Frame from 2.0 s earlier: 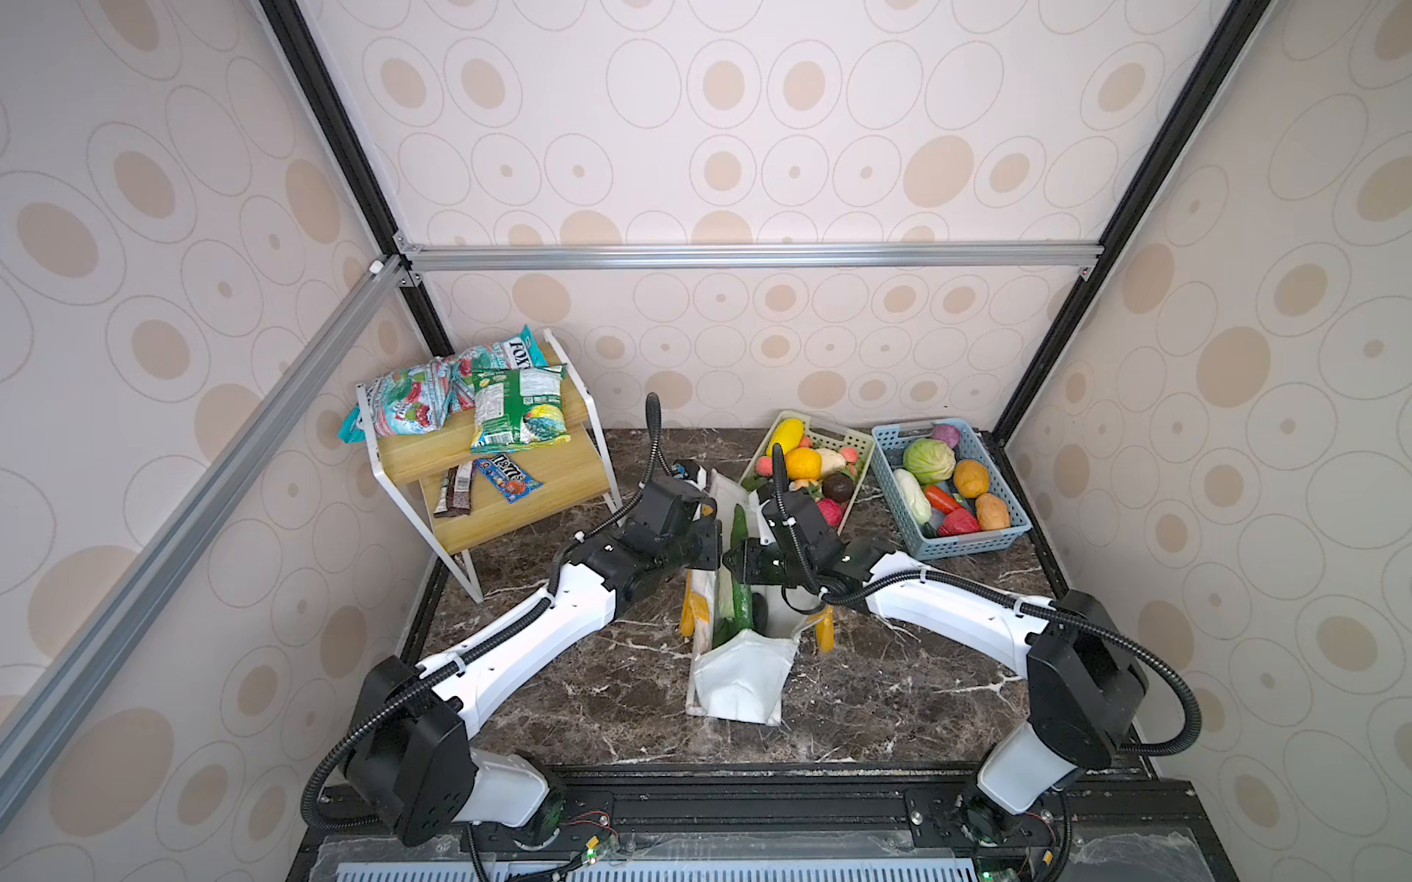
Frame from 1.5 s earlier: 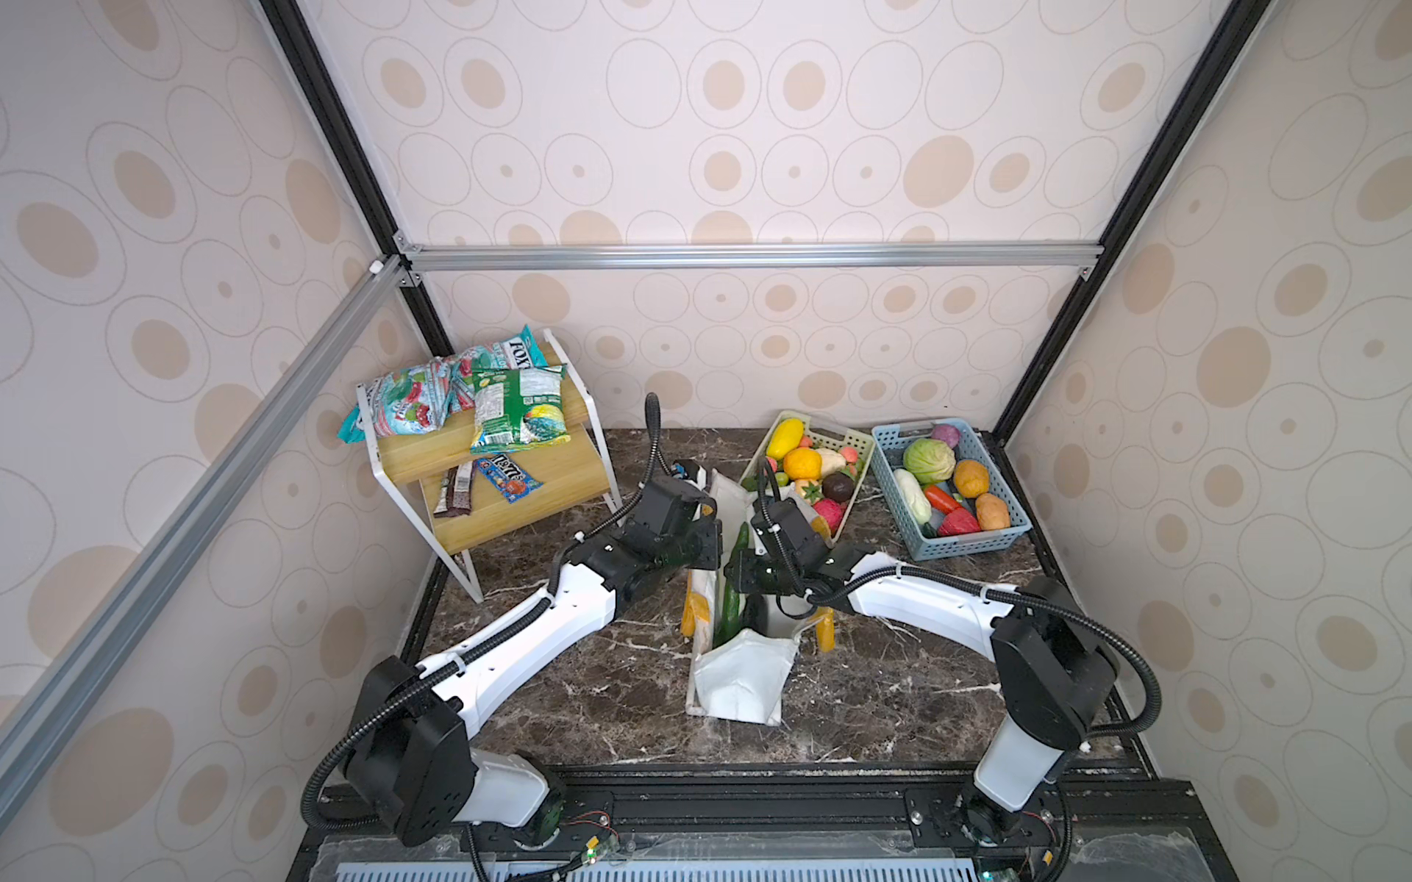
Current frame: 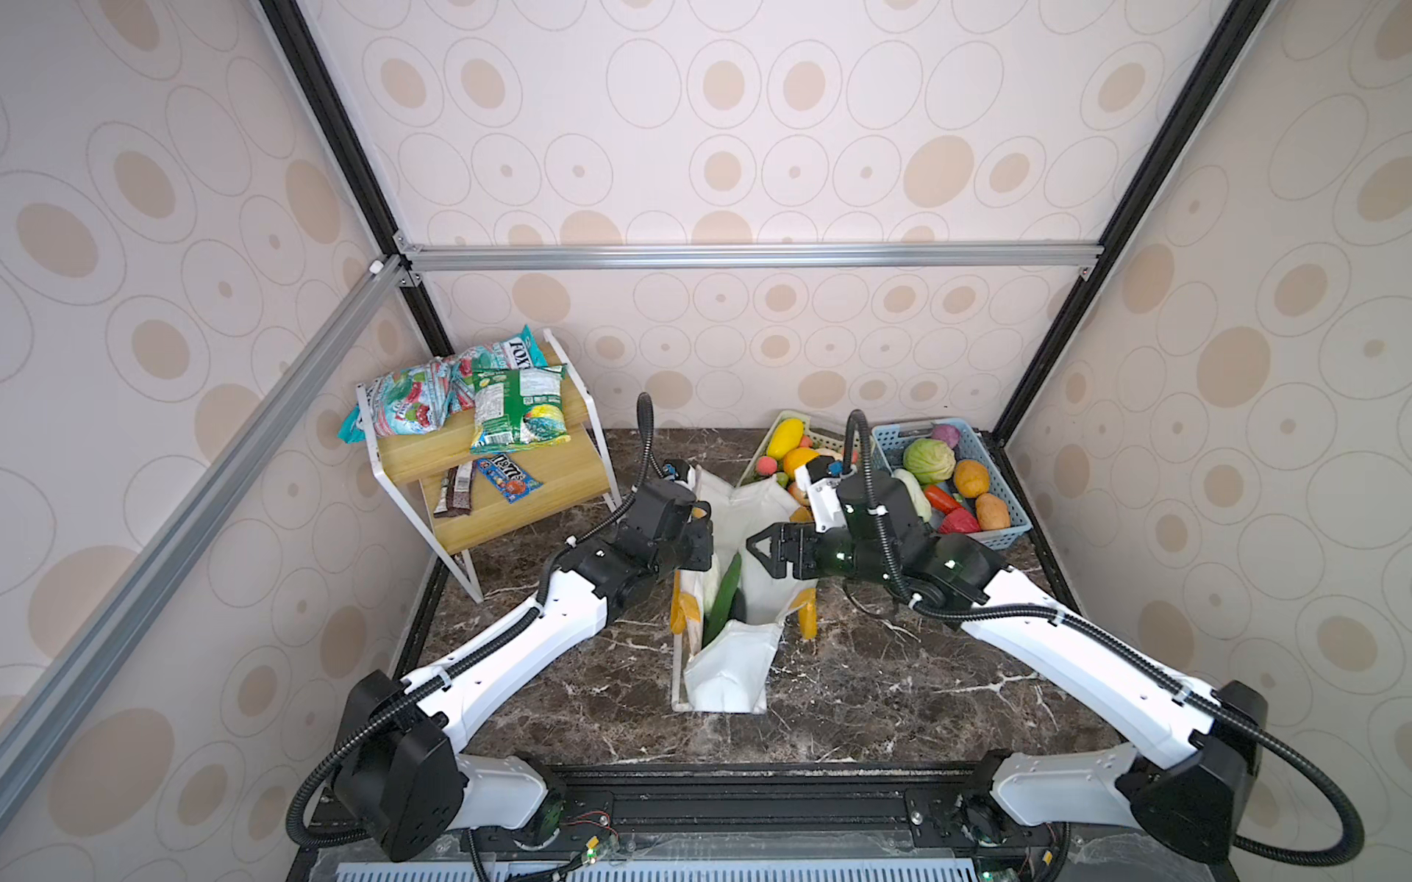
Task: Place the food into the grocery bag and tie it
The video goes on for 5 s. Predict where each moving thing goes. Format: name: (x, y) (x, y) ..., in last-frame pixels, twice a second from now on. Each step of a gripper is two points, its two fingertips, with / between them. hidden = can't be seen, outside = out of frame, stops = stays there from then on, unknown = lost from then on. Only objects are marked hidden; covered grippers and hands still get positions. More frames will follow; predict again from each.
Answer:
robot's right gripper: (750, 541)/(790, 538) (845, 495)/(887, 504) (843, 491)/(887, 500) (816, 471)/(852, 477) (788, 482)/(822, 488) (786, 486)/(818, 491) (790, 487)/(815, 492) (794, 483)/(819, 488) (799, 477)/(824, 482) (799, 479)/(824, 484) (808, 461)/(834, 466)

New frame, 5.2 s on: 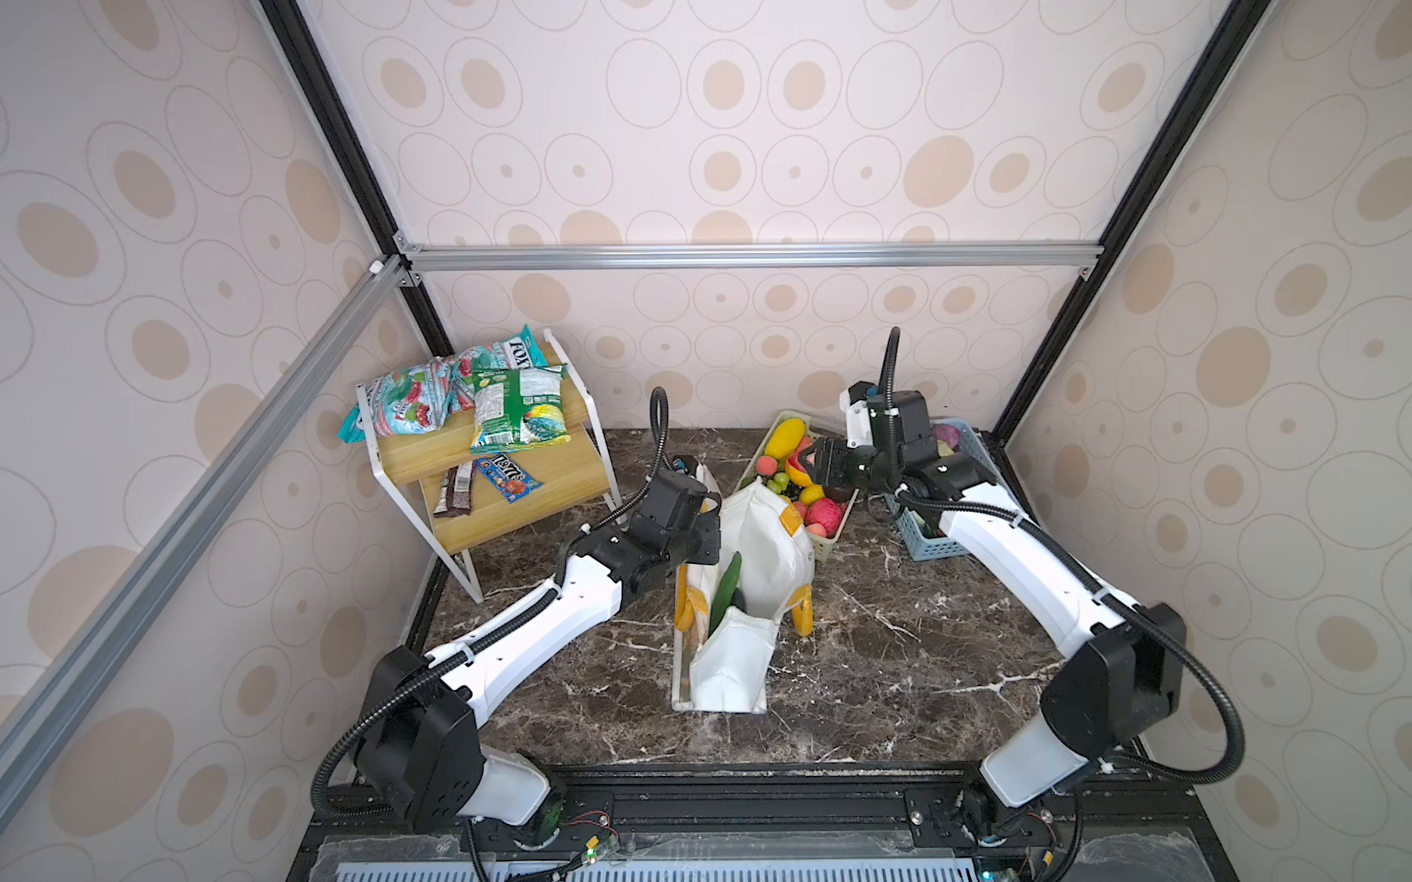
red-yellow apple: (805, 465) (772, 506) (738, 556) hidden hidden hidden hidden hidden (719, 583) (702, 578) (680, 576)
robot's left gripper: (710, 528)/(711, 528) (713, 527)/(713, 527) (716, 525)/(716, 525) (718, 525)/(718, 525) (720, 525)/(720, 525) (720, 525)/(720, 525) (720, 525)/(720, 525) (716, 525)/(717, 525) (710, 525)/(710, 525) (689, 524)/(690, 524) (661, 526)/(661, 526)
robot's right gripper: (802, 456)/(828, 459) (763, 505)/(789, 502) (733, 555)/(757, 550) (720, 584)/(745, 578) (714, 590)/(739, 583) (703, 588)/(730, 581) (703, 593)/(742, 584) (716, 575)/(765, 565) (765, 516)/(817, 512) (811, 501)/(860, 503) (788, 494)/(824, 495)

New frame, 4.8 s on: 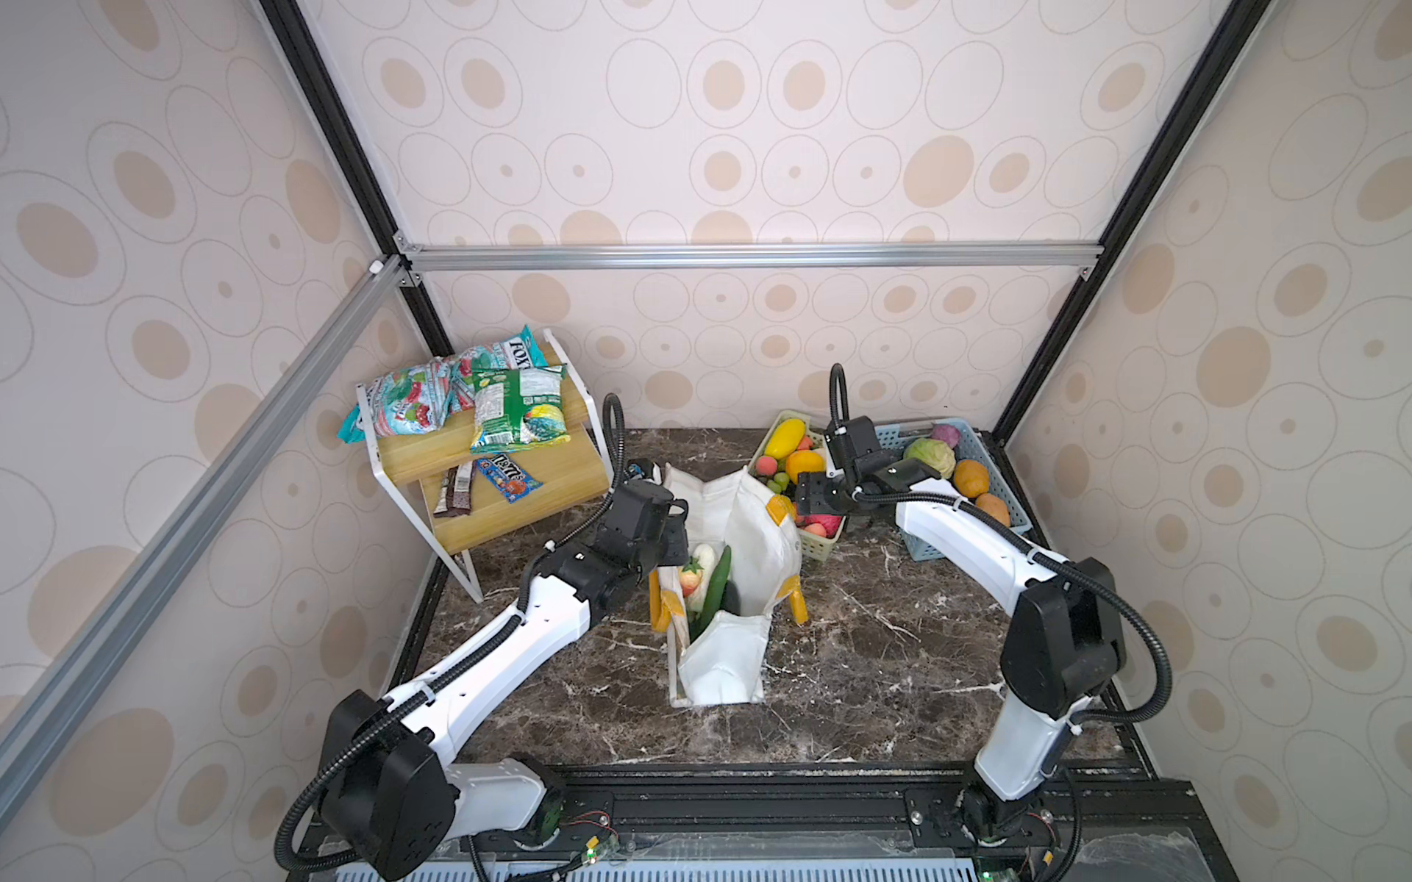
green cucumber: (713, 591) (684, 591) (684, 591) (684, 591) (684, 591) (684, 591) (684, 590) (688, 588) (700, 585) (707, 584) (718, 584)
yellow banana: (794, 498) (781, 512) (781, 512) (781, 512) (784, 512) (786, 513) (788, 511) (791, 504) (798, 489) (783, 520) (752, 552)
robot's left gripper: (671, 525)/(672, 525) (647, 526)/(647, 526) (650, 527)/(651, 527) (653, 526)/(654, 526) (655, 525)/(656, 525) (656, 526)/(656, 526) (662, 526)/(662, 525) (683, 528)/(684, 528) (699, 524)/(700, 524) (711, 523)/(712, 523) (722, 519)/(722, 519)
robot's right gripper: (798, 495)/(839, 496) (771, 496)/(809, 497) (766, 489)/(799, 495) (767, 483)/(796, 490) (763, 498)/(797, 504) (761, 508)/(793, 513) (770, 504)/(799, 509) (780, 488)/(810, 492) (788, 468)/(820, 471) (773, 502)/(804, 502) (741, 537)/(771, 534)

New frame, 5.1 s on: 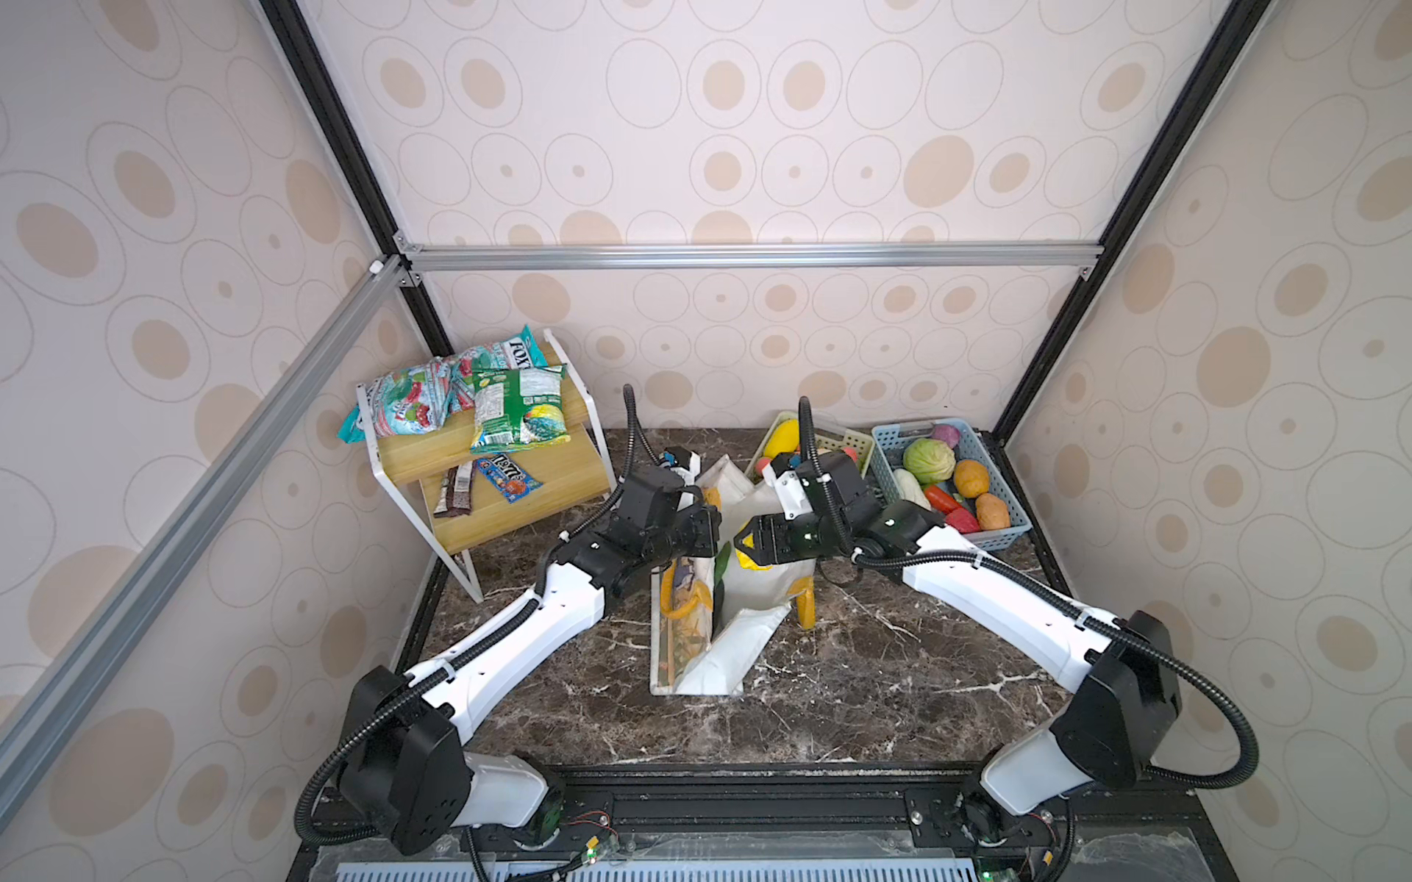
white grocery bag with yellow handles: (726, 580) (726, 580) (726, 582) (725, 583) (722, 584) (718, 582) (717, 582) (739, 586) (754, 586) stops
green cucumber: (719, 584) (719, 588) (719, 590) hidden hidden hidden hidden (730, 606) (744, 611) (763, 618) (765, 611)
yellow banana: (748, 556) (736, 571) (721, 593) (721, 606) (722, 611) (718, 611) (721, 609) (734, 632) (758, 635) (787, 632) (784, 634)
robot's right gripper: (738, 540)/(768, 536) (726, 554)/(754, 549) (711, 589)/(737, 578) (705, 600)/(731, 591) (693, 599)/(720, 599) (691, 597)/(719, 601) (693, 591)/(724, 595) (705, 592)/(744, 596) (748, 584)/(796, 579) (772, 578)/(823, 567) (751, 567)/(797, 557)

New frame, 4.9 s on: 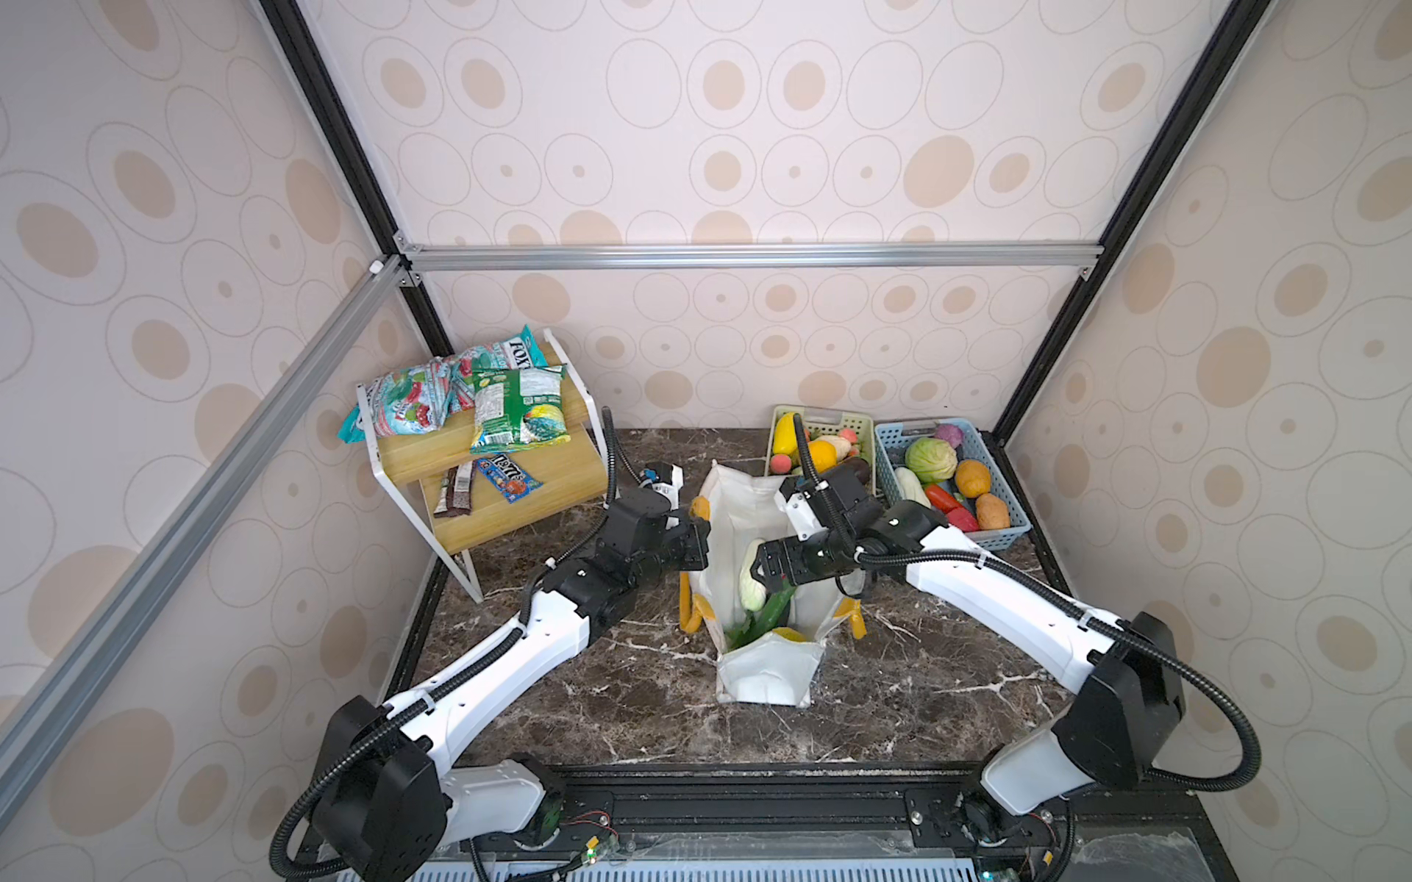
white grocery bag with yellow handles: (766, 584) (753, 581) (743, 579) (732, 576) stops
green cucumber: (768, 613) (746, 599) (732, 591) (721, 587) stops
yellow banana: (788, 635) (762, 629) (752, 626) hidden hidden hidden hidden hidden hidden hidden (726, 620)
robot's left gripper: (707, 525)/(708, 525) (701, 527)/(701, 527) (689, 522)/(691, 521) (670, 518)/(670, 518) (666, 517)/(666, 517) (670, 516)/(670, 516) stops
robot's right gripper: (754, 571)/(802, 560) (750, 532)/(789, 526) (826, 505)/(866, 512) (869, 512)/(899, 519) (846, 498)/(869, 501) (834, 495)/(851, 496) (830, 504)/(841, 503) (835, 502)/(842, 502) (840, 505)/(840, 505) (838, 498)/(838, 498) (836, 480)/(836, 480)

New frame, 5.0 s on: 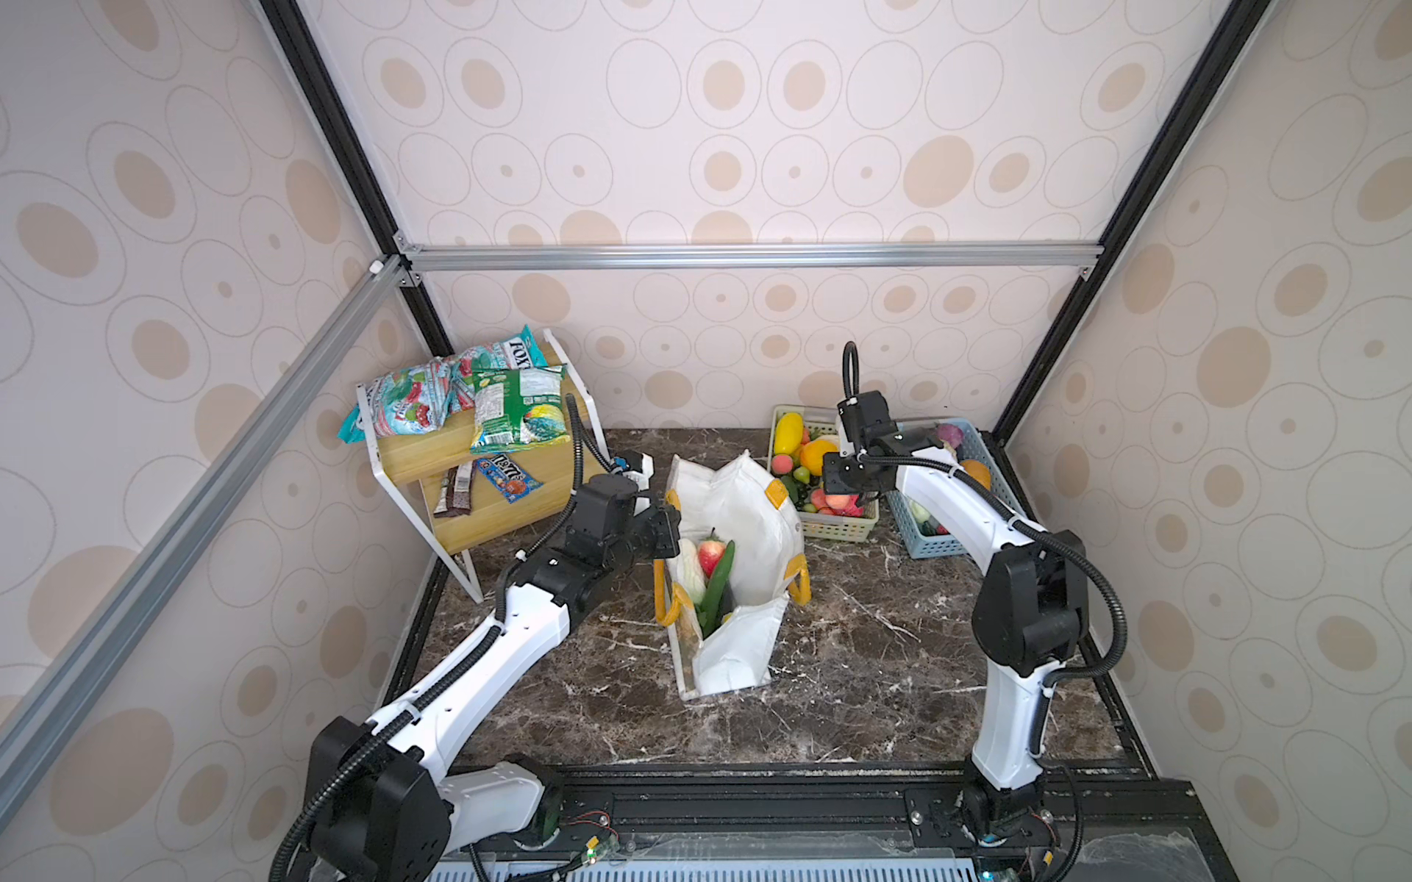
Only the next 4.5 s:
small pink peach: (825, 483) (813, 466) (785, 465) (741, 509) (721, 566) (715, 589) hidden hidden hidden hidden
robot's right gripper: (836, 480)/(836, 480) (828, 449)/(828, 449) (791, 446)/(791, 446) (741, 489)/(742, 489) (720, 552)/(720, 552) (712, 577)/(714, 577) (708, 577)/(737, 570) (746, 518)/(779, 511) (804, 523)/(837, 522) (870, 503)/(905, 510)

